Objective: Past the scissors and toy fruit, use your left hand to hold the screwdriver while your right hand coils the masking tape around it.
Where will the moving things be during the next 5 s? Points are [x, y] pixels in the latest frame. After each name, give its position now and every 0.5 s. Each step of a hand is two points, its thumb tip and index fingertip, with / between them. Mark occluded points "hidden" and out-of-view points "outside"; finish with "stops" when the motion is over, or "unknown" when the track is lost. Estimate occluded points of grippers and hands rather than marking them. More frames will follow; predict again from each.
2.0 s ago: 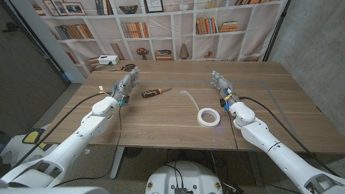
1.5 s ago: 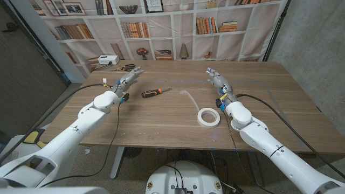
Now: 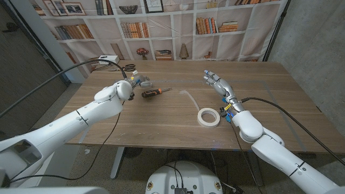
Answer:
black and orange screwdriver: [155, 93] [155, 93] [155, 93] [155, 93] [155, 93] [155, 92] [154, 91] [156, 90] [160, 87] [161, 81] [161, 77]
left robot hand: [150, 85]/[150, 79] [151, 90]/[150, 82] [151, 93]/[153, 86] [152, 95]/[155, 88] [154, 95]/[156, 89] [156, 94]/[157, 88] [156, 93]/[158, 87] [158, 93]/[159, 87] [162, 91]/[163, 86] [162, 85]/[164, 80] [162, 82]/[165, 76]
right robot hand: [208, 78]/[205, 71] [210, 80]/[208, 72] [211, 81]/[209, 73] [211, 81]/[210, 73] [213, 80]/[211, 72] [216, 80]/[214, 73] [217, 81]/[217, 73] [217, 81]/[217, 73] [215, 84]/[214, 77] [208, 89]/[203, 82] [200, 102]/[201, 95]

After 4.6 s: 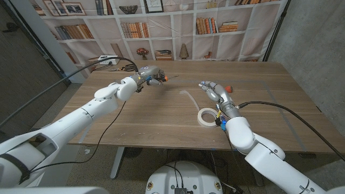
black and orange screwdriver: [161, 80] [161, 77] [162, 74] [163, 73] [163, 73] [163, 73] [162, 73] [160, 72] [160, 70] [162, 70] [164, 68]
white masking tape roll: [209, 117] [209, 117] [209, 117] [208, 118] [208, 119] [208, 117] [220, 107] [227, 84] [225, 69] [216, 68] [209, 69]
left robot hand: [162, 84]/[164, 79] [162, 81]/[165, 76] [163, 79]/[165, 73] [164, 78]/[165, 72] [164, 78]/[166, 72] [164, 79]/[166, 72] [164, 78]/[164, 71] [163, 77]/[163, 70] [163, 75]/[163, 69] [165, 74]/[164, 68] [167, 74]/[166, 67]
right robot hand: [206, 91]/[201, 83] [198, 104]/[201, 98] [191, 118]/[202, 113] [190, 124]/[200, 115] [194, 129]/[199, 115] [198, 123]/[198, 113] [207, 111]/[207, 102] [212, 87]/[211, 79] [212, 71]/[210, 63] [210, 67]/[206, 62] [207, 62]/[200, 57]

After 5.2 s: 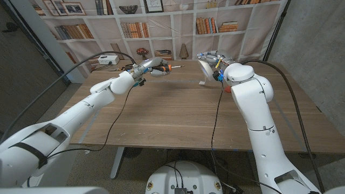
black and orange screwdriver: [165, 68] [167, 68] [168, 68] [169, 68] [171, 70] [171, 70] [170, 68] [170, 65] [170, 64] [170, 70] [169, 83]
white masking tape roll: [207, 70] [198, 59] [194, 54] [189, 49] [184, 47] [183, 48] [188, 51] [190, 59] [191, 62] stops
left robot hand: [168, 73]/[167, 66] [170, 73]/[169, 66] [172, 73]/[171, 67] [174, 73]/[172, 67] [176, 75]/[173, 68] [175, 75]/[173, 68] [174, 74]/[171, 67] [176, 70]/[172, 63] [177, 69]/[173, 63] stops
right robot hand: [205, 60]/[198, 55] [200, 48]/[194, 42] [195, 42]/[190, 36] [190, 36]/[187, 31] [185, 34]/[181, 29] [183, 35]/[180, 29] [187, 38]/[184, 33] [190, 47]/[187, 42] [191, 49]/[188, 45] [191, 50]/[188, 45] [189, 52]/[186, 47]

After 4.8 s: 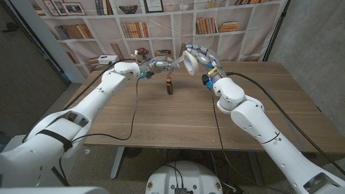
black and orange screwdriver: [169, 82] [169, 83] [171, 86] [179, 89] [183, 88] [186, 86] [189, 86] [190, 84] [191, 83] [189, 81] [186, 80]
white masking tape roll: [191, 63] [189, 65] [190, 63] [193, 61] [196, 59] [196, 56] [196, 56] [196, 56] [197, 56] [198, 56] [200, 57]
left robot hand: [179, 67]/[174, 63] [179, 68]/[176, 64] [180, 71]/[177, 68] [180, 79]/[180, 75] [180, 88]/[182, 83] [186, 92]/[187, 85] [189, 92]/[190, 85] [191, 90]/[191, 84] [194, 89]/[192, 83] [194, 86]/[190, 81] [194, 84]/[188, 79]
right robot hand: [190, 51]/[187, 46] [188, 54]/[185, 49] [189, 52]/[186, 47] [193, 49]/[190, 45] [196, 47]/[193, 42] [196, 45]/[193, 40] [196, 44]/[192, 39] [196, 44]/[193, 39] [197, 44]/[194, 39] [198, 44]/[196, 39] [200, 45]/[197, 40]

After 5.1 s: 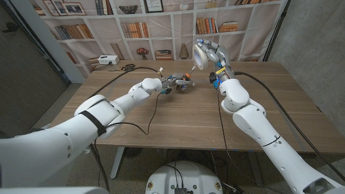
black and orange screwdriver: [185, 79] [180, 74] [182, 66] [184, 62] [183, 60] [183, 59] [185, 62] [187, 67] [185, 71] [183, 76] [181, 78]
white masking tape roll: [200, 57] [201, 60] [203, 65] [205, 72] [207, 78] [208, 84] [211, 84] [209, 78] [207, 73] [209, 69] [212, 64]
left robot hand: [194, 84]/[188, 79] [186, 79]/[182, 73] [188, 71]/[183, 66] [190, 67]/[185, 62] [190, 67]/[184, 63] [190, 67]/[183, 63] [191, 72]/[185, 67] [192, 78]/[185, 73] [190, 83]/[184, 77] [187, 87]/[181, 81] [184, 89]/[178, 82]
right robot hand: [200, 45]/[198, 40] [202, 48]/[199, 43] [203, 53]/[200, 49] [203, 61]/[201, 57] [203, 70]/[200, 65] [203, 78]/[200, 74] [205, 78]/[202, 74] [203, 73]/[201, 68] [201, 68]/[199, 63] [203, 64]/[201, 59] [206, 59]/[204, 54]

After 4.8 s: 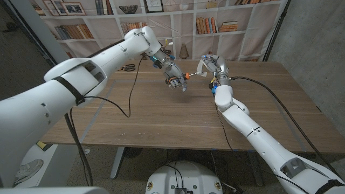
black and orange screwdriver: [182, 78] [180, 78] [179, 76] [180, 73] [180, 70] [180, 66] [182, 63] [184, 63] [186, 64] [187, 67] [189, 70]
white masking tape roll: [211, 66] [214, 61] [215, 58] [216, 56] [217, 57] [220, 64] [220, 70] [218, 75] [217, 79] [214, 77] [212, 75]
left robot hand: [184, 89]/[179, 82] [183, 89]/[177, 82] [182, 87]/[177, 80] [182, 82]/[177, 77] [182, 78]/[177, 75] [185, 74]/[179, 71] [188, 71]/[182, 69] [191, 71]/[184, 69] [193, 73]/[185, 70] [194, 76]/[186, 73] [195, 79]/[187, 75]
right robot hand: [204, 61]/[203, 57] [208, 55]/[205, 50] [209, 51]/[207, 45] [210, 48]/[209, 43] [210, 49]/[208, 44] [212, 56]/[210, 52] [212, 64]/[210, 59] [211, 70]/[209, 66] [210, 75]/[208, 71] [208, 72]/[205, 68] [206, 70]/[204, 66]

